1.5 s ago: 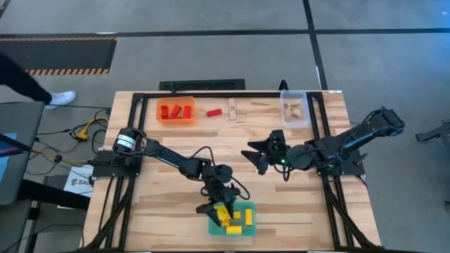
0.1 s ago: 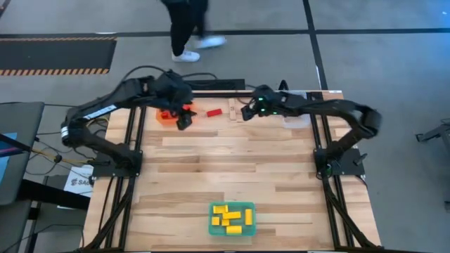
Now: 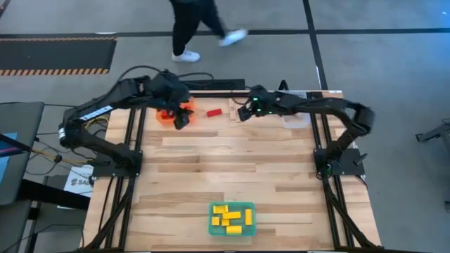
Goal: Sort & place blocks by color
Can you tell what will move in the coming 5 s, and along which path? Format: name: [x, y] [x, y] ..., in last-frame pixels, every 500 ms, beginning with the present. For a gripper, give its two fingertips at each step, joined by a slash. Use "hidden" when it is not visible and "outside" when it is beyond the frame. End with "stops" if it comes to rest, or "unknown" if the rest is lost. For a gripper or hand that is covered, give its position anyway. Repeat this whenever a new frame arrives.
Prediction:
long natural wood block: [232, 109] [232, 109] [232, 109] [233, 110] [236, 117] [244, 122] [249, 125] [242, 127] [247, 125] [261, 118] [272, 115]
robot's left gripper: [189, 102]/[193, 112] [178, 98]/[181, 108] [171, 99]/[174, 109] [163, 104]/[165, 114] [162, 101]/[165, 111] [162, 101]/[165, 111] [171, 92]/[175, 102] [177, 95]/[180, 105] stops
robot's right gripper: [240, 112]/[251, 108] [230, 117]/[241, 111] [224, 119]/[235, 115] [225, 122]/[236, 119] [235, 130]/[246, 124] [244, 140]/[254, 133] [244, 130]/[254, 124] [242, 133]/[252, 126] [247, 137]/[251, 133] [277, 110]/[281, 108] [294, 108]/[299, 107]

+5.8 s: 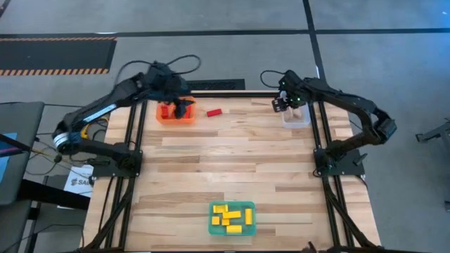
red rectangular block: [214, 112] [214, 112] [214, 112] [213, 112] [205, 105] [191, 100] [182, 106] [178, 109] [179, 110] [179, 110] hidden
robot's left gripper: [190, 93]/[193, 102] [213, 103]/[215, 110] [213, 111]/[214, 119] [213, 114]/[213, 117] [210, 100]/[211, 103] [179, 103]/[181, 105] [176, 109]/[177, 112] [174, 103]/[180, 114] [184, 99]/[191, 109] [199, 106]/[200, 118] [197, 113]/[196, 123]
robot's right gripper: [281, 107]/[292, 104] [275, 110]/[286, 107] [276, 111]/[287, 108] [277, 112]/[287, 108] [276, 112]/[287, 109] [274, 114]/[284, 110] [272, 112]/[282, 109] [272, 112]/[282, 109] [272, 113]/[282, 109] [236, 115]/[242, 107] [230, 126]/[230, 120]

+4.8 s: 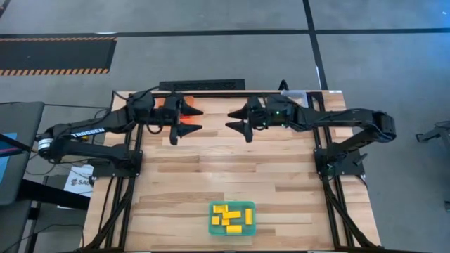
robot's left gripper: [203, 112]/[202, 125] [186, 120]/[186, 121] [177, 128]/[177, 128] [174, 132]/[174, 132] [175, 132]/[175, 132] [175, 135]/[175, 135] [175, 131]/[175, 131] stops
robot's right gripper: [225, 125]/[227, 116] [244, 128]/[244, 127] [256, 140]/[256, 139] [267, 142]/[267, 142] [273, 145]/[273, 145] [281, 143]/[281, 143] stops

